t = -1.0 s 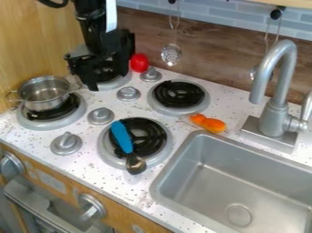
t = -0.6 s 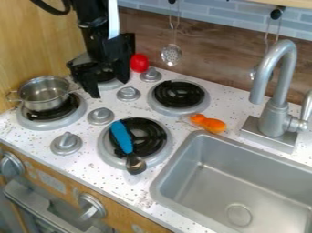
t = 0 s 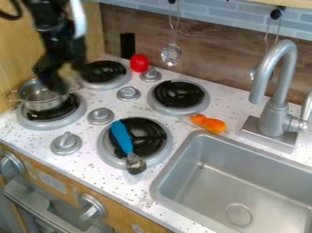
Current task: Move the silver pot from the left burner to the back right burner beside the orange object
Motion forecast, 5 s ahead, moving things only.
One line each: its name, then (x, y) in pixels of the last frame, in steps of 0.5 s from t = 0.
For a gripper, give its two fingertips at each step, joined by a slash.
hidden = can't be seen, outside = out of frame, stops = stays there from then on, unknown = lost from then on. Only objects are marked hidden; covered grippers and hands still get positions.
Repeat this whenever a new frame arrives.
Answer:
silver pot: (44, 93) (44, 93) (44, 93) (43, 94) (39, 96) (44, 98) (76, 85) (118, 88) (142, 89) (159, 88) (176, 87)
black robot gripper: (63, 93)/(83, 74) (24, 101)/(39, 81) (22, 111)/(35, 91) (21, 118)/(31, 100) (26, 112)/(31, 104) (30, 114)/(35, 105) (58, 101)/(62, 94) (98, 103)/(102, 95) (121, 103)/(126, 95) (139, 100)/(144, 93) (156, 98)/(161, 91)

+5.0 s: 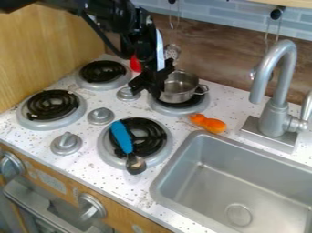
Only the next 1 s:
black robot gripper: (156, 98)/(161, 91) (154, 104)/(166, 92) (149, 102)/(171, 87)

